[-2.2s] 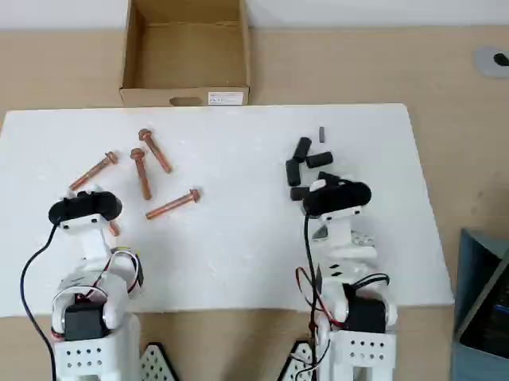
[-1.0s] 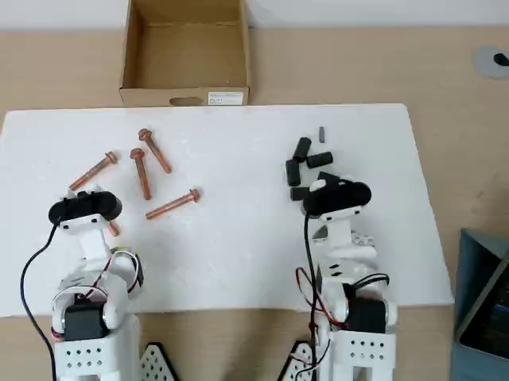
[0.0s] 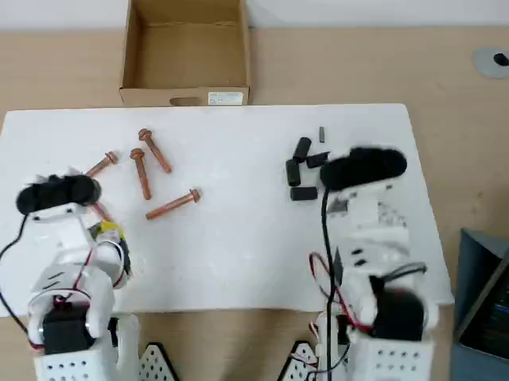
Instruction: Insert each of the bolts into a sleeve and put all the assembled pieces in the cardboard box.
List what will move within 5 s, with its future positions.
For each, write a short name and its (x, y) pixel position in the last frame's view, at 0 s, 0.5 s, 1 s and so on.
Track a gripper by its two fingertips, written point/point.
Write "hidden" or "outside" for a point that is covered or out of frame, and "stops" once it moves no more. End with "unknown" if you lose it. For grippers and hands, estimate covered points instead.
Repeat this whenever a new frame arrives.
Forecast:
black sleeve: (304, 194) (304, 194) (304, 194) (304, 194) (304, 194) (304, 194) (304, 194) (304, 198) (303, 191) (303, 196) (304, 205)
left gripper: (84, 216)/(95, 215) (73, 195)/(83, 194) (84, 183)/(93, 183) (88, 181)/(95, 183) stops
right gripper: (345, 184)/(355, 184) (344, 152)/(355, 150) (332, 157)/(342, 148) (328, 176)/(338, 160) (328, 180)/(337, 163) (327, 185)/(336, 165) (326, 189)/(335, 169) (323, 192)/(332, 174) (323, 191)/(330, 175) (325, 170)/(335, 157) (336, 144)/(348, 134)

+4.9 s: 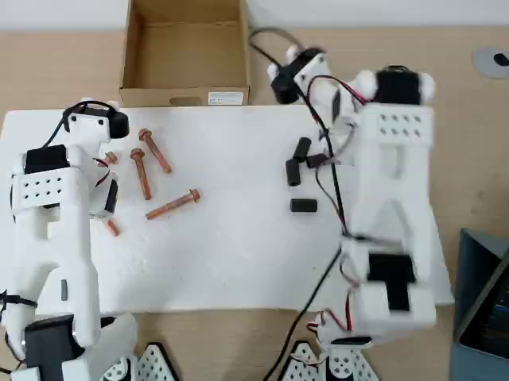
copper bolt: (173, 204) (173, 204) (173, 204) (173, 204) (173, 204) (173, 204) (176, 210) (172, 192) (154, 214) (139, 213) (132, 214)
black sleeve: hidden hidden (383, 160) (383, 160) (383, 160) (383, 160) (383, 160) (389, 157) (396, 171) hidden (320, 195)
left gripper: (88, 183)/(96, 187) (87, 179)/(97, 181) (146, 179)/(160, 189) (169, 183)/(186, 197) (178, 187)/(196, 200) (181, 192)/(196, 207) (183, 201)/(189, 209) (178, 176)/(187, 182) (152, 192)/(164, 196) (130, 197)/(145, 200) (118, 201)/(133, 198)
right gripper: (332, 141)/(344, 130) (352, 158)/(367, 151) (371, 164)/(388, 160) (375, 165)/(392, 162) (375, 166)/(391, 163) (375, 166)/(391, 163) (375, 166)/(391, 163) (381, 163)/(399, 159) (387, 176)/(406, 173) (373, 188)/(391, 186) (311, 202)/(329, 195)

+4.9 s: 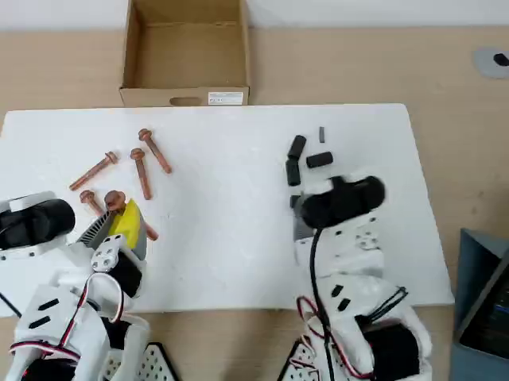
copper bolt: (131, 216) (138, 206) (167, 210) (185, 214) (187, 210) (198, 218) (212, 232) (222, 242) (236, 246) (261, 226) (282, 187)
black sleeve: (338, 188) (246, 224) (226, 235) (219, 240) (218, 239) (219, 239) hidden hidden hidden hidden hidden
left gripper: (118, 202)/(132, 200) (120, 196)/(134, 190) (149, 199)/(165, 192) (167, 202)/(184, 195) (170, 199)/(187, 193) (183, 207)/(198, 202) (190, 220)/(210, 218) (189, 230)/(216, 231) (173, 234)/(202, 237) (97, 214)/(110, 212) (82, 232)/(91, 230)
right gripper: (329, 194)/(348, 189) (239, 232)/(254, 220) (222, 243)/(235, 230) (215, 248)/(227, 234) (214, 247)/(227, 233) (215, 247)/(228, 233) (219, 251)/(231, 236) (224, 256)/(237, 241) (233, 256)/(246, 242) (258, 239)/(274, 227) (276, 198)/(294, 190)

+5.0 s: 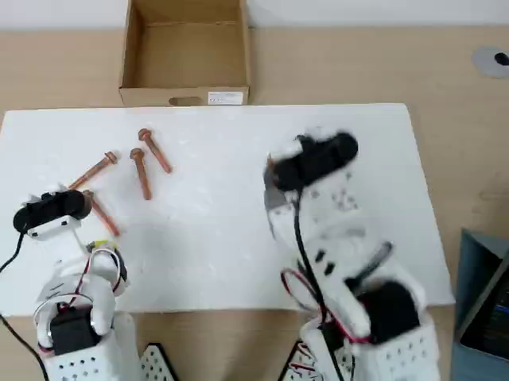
copper bolt: (282, 187) hidden hidden hidden hidden (215, 71) stops
right gripper: (276, 198)/(294, 190) (228, 98)/(244, 90) (203, 70)/(216, 60) (204, 73)/(217, 62) (205, 74)/(222, 59) (210, 75)/(230, 58) (228, 78)/(247, 61) (246, 81)/(265, 63) (269, 112)/(285, 94) (294, 175)/(305, 155) (301, 200)/(307, 179)

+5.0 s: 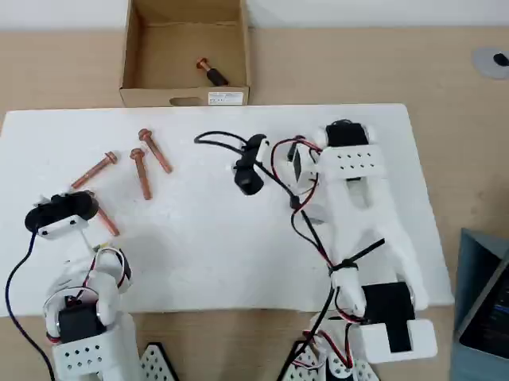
black sleeve: (303, 202) (303, 202) hidden hidden hidden hidden hidden hidden (354, 159) stops
left gripper: (83, 234)/(91, 233) (83, 234)/(91, 233) (83, 234)/(91, 233) (83, 234)/(91, 233) (82, 232)/(91, 230) (79, 225)/(89, 224) (84, 214)/(95, 214) (98, 195)/(112, 196) (112, 177)/(129, 178) (119, 168)/(136, 170) (122, 167)/(136, 168)
right gripper: (301, 200)/(307, 179) (301, 206)/(306, 186) (302, 211)/(305, 193) (304, 198)/(307, 183) (310, 183)/(316, 169) (322, 175)/(334, 164) (332, 169)/(347, 161) (338, 167)/(354, 160) (344, 166)/(361, 160) stops

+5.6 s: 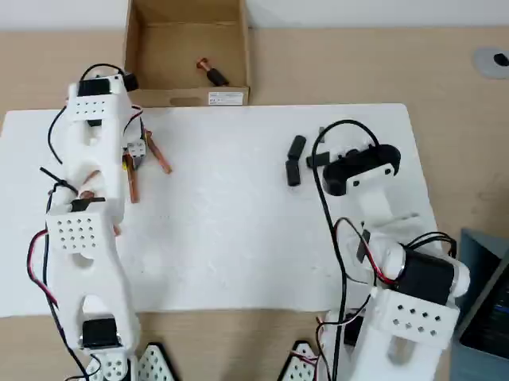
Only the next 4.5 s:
copper bolt: (131, 175) (130, 160) (129, 168) (130, 189) (132, 202) (141, 210) (184, 192) (205, 200) (204, 205) (199, 203)
black sleeve: (354, 159) (359, 155) (372, 153) (362, 164) (336, 182) (303, 202) (243, 229) (233, 230) stops
left gripper: (125, 166)/(136, 166) (123, 149)/(134, 149) (123, 153)/(135, 153) (122, 171)/(135, 169) (121, 184)/(135, 181) (127, 192)/(142, 187) (163, 182)/(179, 175) (185, 188)/(201, 180) (184, 193)/(200, 185) (178, 190)/(194, 182)
right gripper: (346, 165)/(363, 160) (351, 162)/(369, 156) (364, 159)/(381, 154) (354, 170)/(372, 164) (328, 188)/(345, 182) (295, 209)/(312, 201) (237, 237)/(251, 224) (227, 239)/(242, 225) stops

